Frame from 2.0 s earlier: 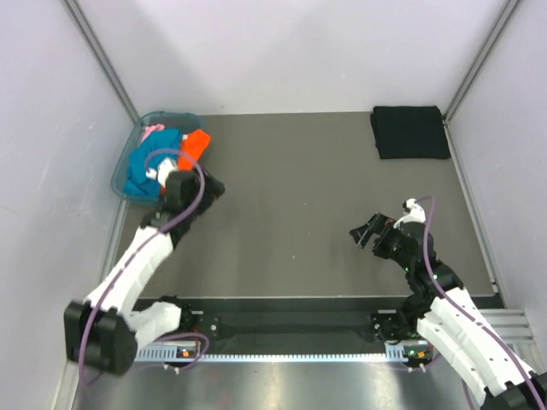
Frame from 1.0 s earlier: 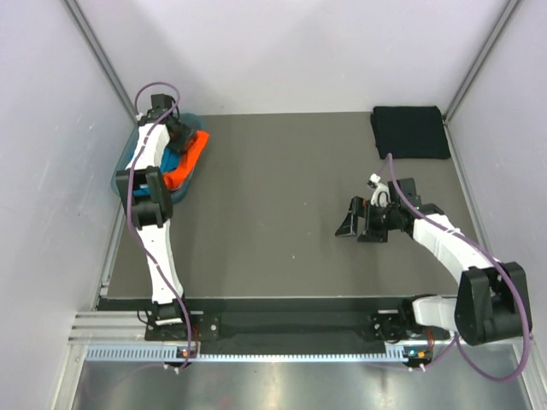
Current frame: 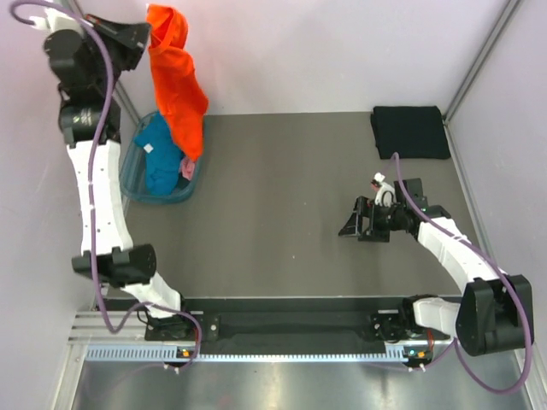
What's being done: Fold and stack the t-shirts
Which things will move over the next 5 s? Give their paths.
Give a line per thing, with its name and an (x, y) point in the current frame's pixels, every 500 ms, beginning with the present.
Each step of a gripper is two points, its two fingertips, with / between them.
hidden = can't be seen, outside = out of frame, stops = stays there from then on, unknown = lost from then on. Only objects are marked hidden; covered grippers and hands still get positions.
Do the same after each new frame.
orange t-shirt: (178, 84) (223, 157) (280, 252) (280, 254) (280, 253) (261, 240) (229, 198) (282, 198) (287, 197) (289, 196) (283, 187)
robot's left gripper: (148, 24)/(148, 24) (289, 98)/(289, 98) (283, 194)/(298, 190) (252, 256)/(269, 252) (270, 245)/(270, 245) (238, 198)/(238, 198) (237, 131)/(237, 131) (268, 120)/(293, 117) (238, 242)/(258, 239) (264, 237)/(264, 237) (283, 178)/(283, 178)
robot's right gripper: (340, 233)/(359, 238) (343, 231)/(364, 235) (358, 229)/(380, 232) (320, 219)/(342, 218) (317, 215)/(326, 215) (308, 223)/(308, 223) (328, 207)/(329, 207) (339, 203)/(366, 206) (341, 214)/(363, 223) (339, 222)/(358, 228) (340, 219)/(360, 223)

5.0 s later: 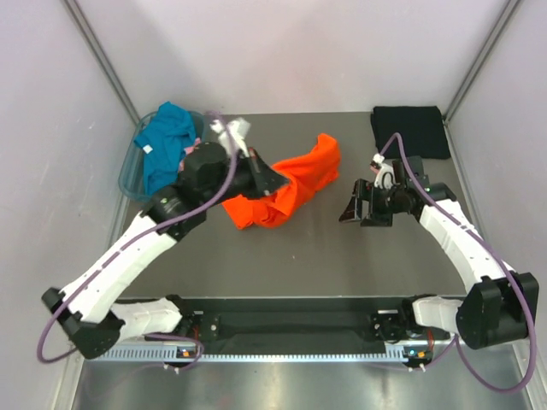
orange t-shirt: (284, 186) (274, 197) (271, 193) (273, 194) (304, 216) (300, 233) (299, 238) (298, 238) (298, 238) (285, 235) (285, 233)
robot's left gripper: (288, 179)/(288, 179) (232, 187)/(232, 187) (227, 174)/(227, 174) (223, 172)/(223, 172) (225, 186)/(226, 185) (211, 216)/(226, 210) (217, 234)/(226, 231) (219, 229)/(221, 229) (214, 205)/(214, 205) (181, 208)/(181, 208) (181, 218)/(181, 218)
robot's right gripper: (340, 220)/(360, 223) (322, 227)/(341, 228) (290, 227)/(303, 230) (304, 214)/(304, 214) (328, 192)/(333, 191) (342, 236)/(358, 234) (346, 270)/(362, 269) (344, 268)/(361, 269) (350, 272)/(369, 273) (316, 223)/(333, 222) (350, 245)/(370, 246)

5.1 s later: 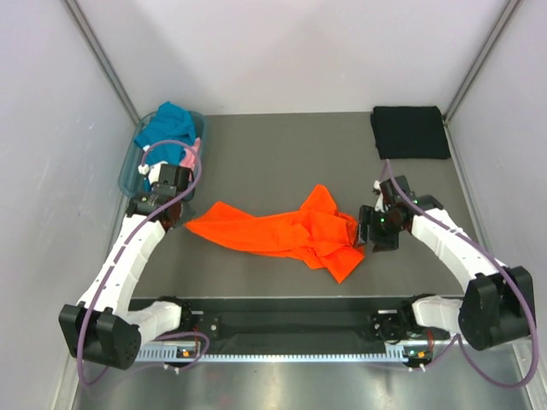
orange t-shirt: (286, 233) (286, 233) (287, 233) (300, 217) (311, 145) (322, 73) (337, 124) (339, 165) (342, 207) (304, 240) (306, 225)
robot's left gripper: (182, 219)/(182, 219) (186, 221)/(186, 221) (187, 222)/(187, 222) (196, 190)/(196, 190) (218, 88)/(218, 88) (192, 10)/(192, 10) (201, 115)/(201, 115) (164, 90)/(164, 90) (121, 77)/(121, 77) (211, 153)/(211, 153) (220, 155)/(220, 155)
robot's right gripper: (355, 246)/(373, 249) (357, 254)/(364, 257) (360, 253)/(360, 253) (393, 179)/(393, 179) (425, 59)/(425, 59) outside (417, 92)/(417, 92) (479, 89)/(479, 89) outside (405, 122)/(405, 122) (369, 120)/(369, 120)

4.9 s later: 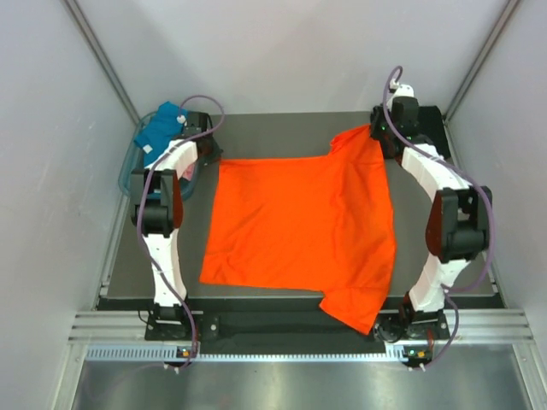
robot's left gripper: (219, 159)/(219, 159) (219, 148)/(219, 148) (213, 168)/(213, 168) (211, 188)/(211, 188) (211, 191)/(211, 191) (215, 199)/(215, 199) (213, 202)/(220, 199) (224, 193)/(229, 191) (237, 182)/(238, 181) stops
robot's right gripper: (372, 126)/(372, 126) (366, 118)/(366, 118) (378, 155)/(378, 155) (380, 186)/(380, 186) (381, 196)/(381, 196) (382, 200)/(382, 200) (380, 200)/(383, 201) (380, 187)/(393, 193) (378, 172)/(385, 176) (380, 176)/(387, 179) (386, 175)/(386, 175)

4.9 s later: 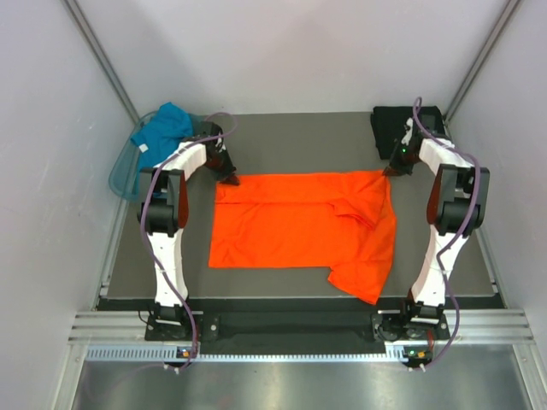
robot's left gripper: (238, 184)/(238, 183) (237, 184)/(240, 182) (232, 185)/(237, 183) (230, 198)/(234, 196) (229, 200)/(231, 199) (234, 199)/(237, 198) (251, 203)/(254, 202) stops
robot's right gripper: (385, 175)/(385, 175) (389, 173)/(391, 174) (387, 174)/(400, 180) (372, 191)/(383, 194) (375, 199)/(386, 202) (361, 208)/(373, 212) (327, 211)/(339, 210) (326, 197)/(332, 195) (333, 200)/(338, 198) (331, 207)/(337, 204) (334, 209)/(338, 206)

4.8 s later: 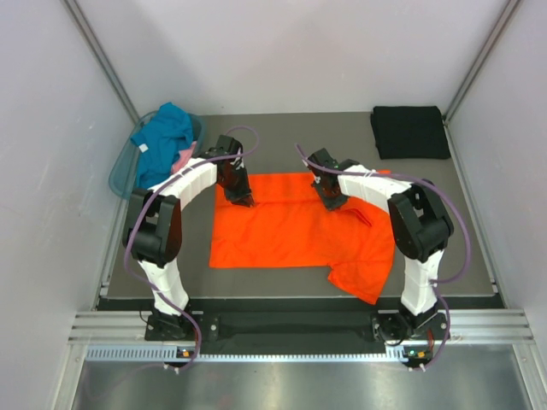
robot's left gripper: (250, 205)/(253, 204) (251, 206)/(254, 205) (251, 207)/(254, 206) (251, 207)/(255, 206) (252, 206)/(255, 205) (246, 200)/(249, 199) (241, 202)/(244, 201) (239, 202)/(243, 201) (225, 229)/(230, 227) (217, 259)/(224, 255) (214, 263)/(222, 259)
robot's right gripper: (334, 208)/(337, 206) (335, 210)/(338, 208) (334, 206)/(334, 206) (322, 213)/(326, 212) (357, 190)/(367, 191) (385, 184)/(393, 188) (387, 175)/(389, 176) (394, 175)/(395, 176) (388, 169)/(406, 173) (351, 203)/(371, 201) (353, 212)/(374, 209)

